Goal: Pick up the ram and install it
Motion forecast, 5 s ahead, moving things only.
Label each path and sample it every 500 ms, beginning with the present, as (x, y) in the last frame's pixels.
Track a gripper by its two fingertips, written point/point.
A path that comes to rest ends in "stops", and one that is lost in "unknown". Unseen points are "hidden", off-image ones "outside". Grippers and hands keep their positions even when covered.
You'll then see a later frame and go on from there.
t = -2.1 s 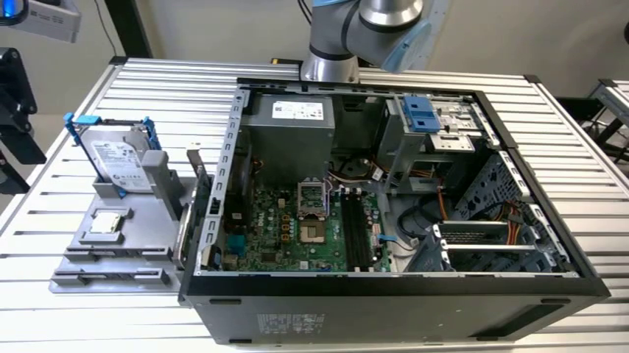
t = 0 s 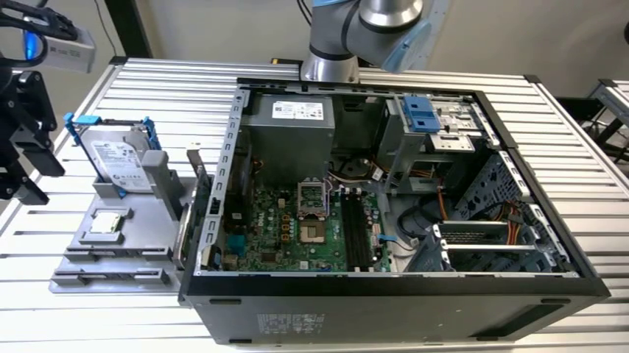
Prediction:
gripper: (56, 149)/(16, 217) (58, 153)/(20, 220) (59, 154)/(21, 221) (61, 156)/(23, 223) (65, 161)/(28, 228) (68, 166)/(33, 232) (71, 171)/(37, 236) (72, 174)/(39, 239) (75, 178)/(42, 243) (77, 182)/(45, 247) (79, 187)/(48, 252)

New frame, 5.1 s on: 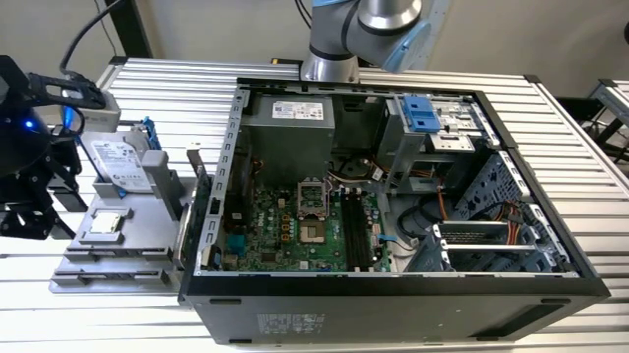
gripper: (79, 188)/(48, 252) (82, 192)/(52, 256) (85, 197)/(55, 260) (88, 201)/(60, 264) (91, 205)/(63, 268) (94, 210)/(67, 272) (95, 214)/(69, 276) (97, 218)/(71, 280) (99, 222)/(73, 284) (99, 227)/(73, 290) (100, 232)/(74, 294)

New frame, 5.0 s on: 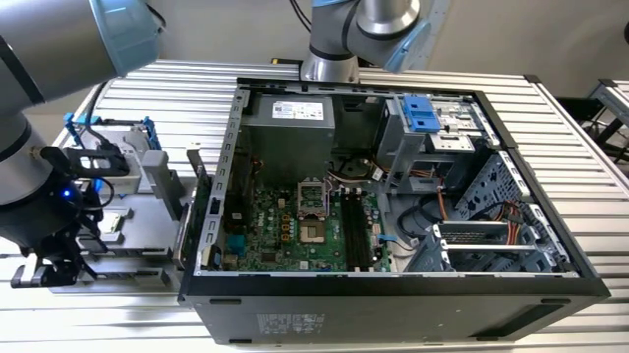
gripper: (100, 232)/(74, 294) (102, 235)/(77, 298) (103, 239)/(79, 301) (104, 242)/(79, 303) (104, 244)/(80, 305) (106, 246)/(82, 306) (106, 246)/(83, 307) (107, 246)/(83, 307) (106, 246)/(82, 306) (106, 246)/(82, 306) (98, 278)/(98, 278)

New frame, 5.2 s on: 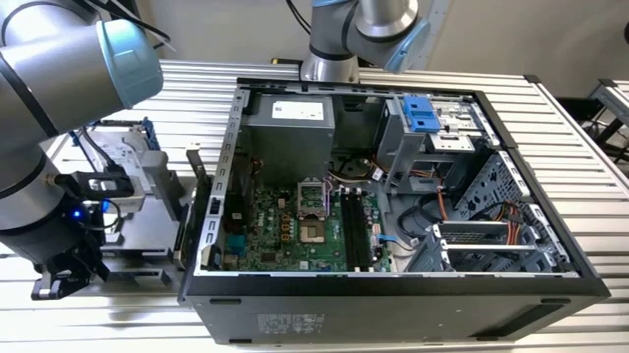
gray RAM stick: (109, 277) (108, 276) (108, 276) (107, 275) (106, 275) (104, 273) (102, 272) (101, 270) (99, 268) (97, 266) (95, 264)
gripper: (98, 278)/(98, 278) (98, 278)/(98, 278) (98, 278)/(98, 278) (98, 278)/(98, 278) (96, 276)/(96, 276) (94, 274)/(94, 274) (93, 273)/(93, 273) (91, 271)/(91, 271) (90, 270)/(90, 270) (88, 268)/(88, 268) (86, 266)/(86, 266)

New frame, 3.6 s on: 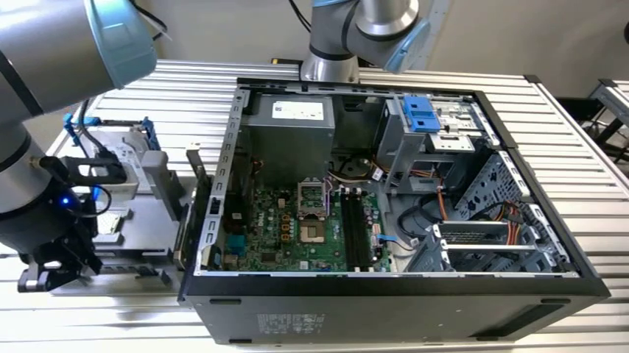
gray RAM stick: (100, 270) (98, 268) (97, 266) (95, 264) (93, 262) (91, 260) (89, 258) (87, 256) (86, 254) stops
gripper: (91, 271)/(91, 271) (89, 269)/(89, 269) (87, 268)/(87, 268) (85, 266)/(85, 266) (83, 264)/(83, 264) (82, 262)/(82, 262) (80, 260)/(80, 260) (78, 259)/(78, 259) (76, 257)/(76, 257) (73, 255)/(73, 255) (71, 253)/(71, 253)

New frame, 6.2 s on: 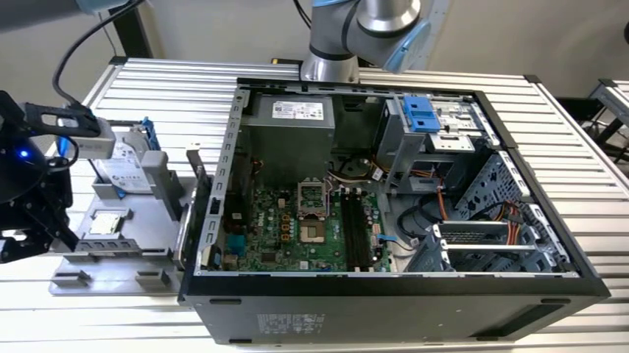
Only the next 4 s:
gray RAM stick: (78, 245) (76, 243) (74, 241) (72, 239) (70, 237) (68, 234) (65, 232) (62, 229) (60, 227)
gripper: (66, 247)/(66, 247) (63, 245)/(63, 245) (61, 243)/(61, 243) (59, 241)/(59, 241) (56, 239)/(56, 239) (54, 236)/(54, 236) (50, 233)/(50, 233) (47, 230)/(47, 230) (45, 228)/(45, 228)

